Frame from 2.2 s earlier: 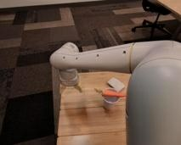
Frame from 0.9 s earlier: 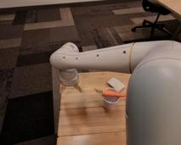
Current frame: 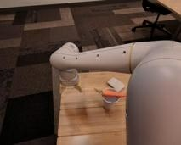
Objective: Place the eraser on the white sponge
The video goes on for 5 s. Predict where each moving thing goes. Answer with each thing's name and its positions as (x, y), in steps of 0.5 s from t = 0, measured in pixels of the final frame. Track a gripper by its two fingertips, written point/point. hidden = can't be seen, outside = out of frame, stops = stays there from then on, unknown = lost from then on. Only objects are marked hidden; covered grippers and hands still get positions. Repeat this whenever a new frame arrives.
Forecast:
robot's right gripper: (62, 96)/(80, 94) (62, 96)/(80, 94) (62, 96)/(80, 94) (62, 96)/(80, 94) (62, 96)/(80, 94) (62, 96)/(80, 94) (63, 95)/(81, 93) (69, 90)/(88, 89) (91, 91)/(110, 89) (94, 89)/(113, 88) (103, 89)/(121, 88)

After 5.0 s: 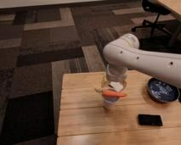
robot's right gripper: (103, 89)/(121, 88) (117, 92)/(136, 90) (130, 101)/(143, 89) (131, 101)/(141, 87) (132, 101)/(141, 87) (137, 107)/(141, 91) (144, 114)/(143, 96) (146, 117)/(144, 98) (145, 117)/(144, 99) (146, 121)/(143, 103) (149, 126)/(145, 107)

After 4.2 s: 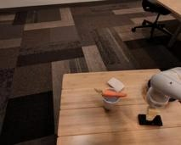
black eraser: (150, 120) (150, 120) (150, 120) (150, 120) (150, 120) (150, 119) (149, 115) (147, 109) (146, 103) (144, 98) (139, 92)
robot's right gripper: (145, 119)/(143, 101) (147, 123)/(144, 104) (150, 127)/(146, 109) (149, 130)/(145, 111) (149, 127)/(146, 115) (148, 120)/(147, 117) (148, 114)/(147, 112) (143, 103)/(143, 101) (143, 103)/(142, 100) (142, 100)/(142, 98) (136, 92)/(135, 90)

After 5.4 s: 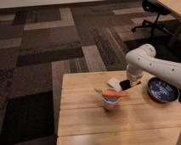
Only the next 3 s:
black eraser: (130, 84) (122, 82) (117, 83) stops
robot's right gripper: (128, 85)/(127, 83) (119, 83)/(118, 81) (115, 85)/(114, 83) (115, 86)/(114, 84) (115, 85)/(113, 84) (117, 88)/(111, 81) (120, 91)/(110, 78)

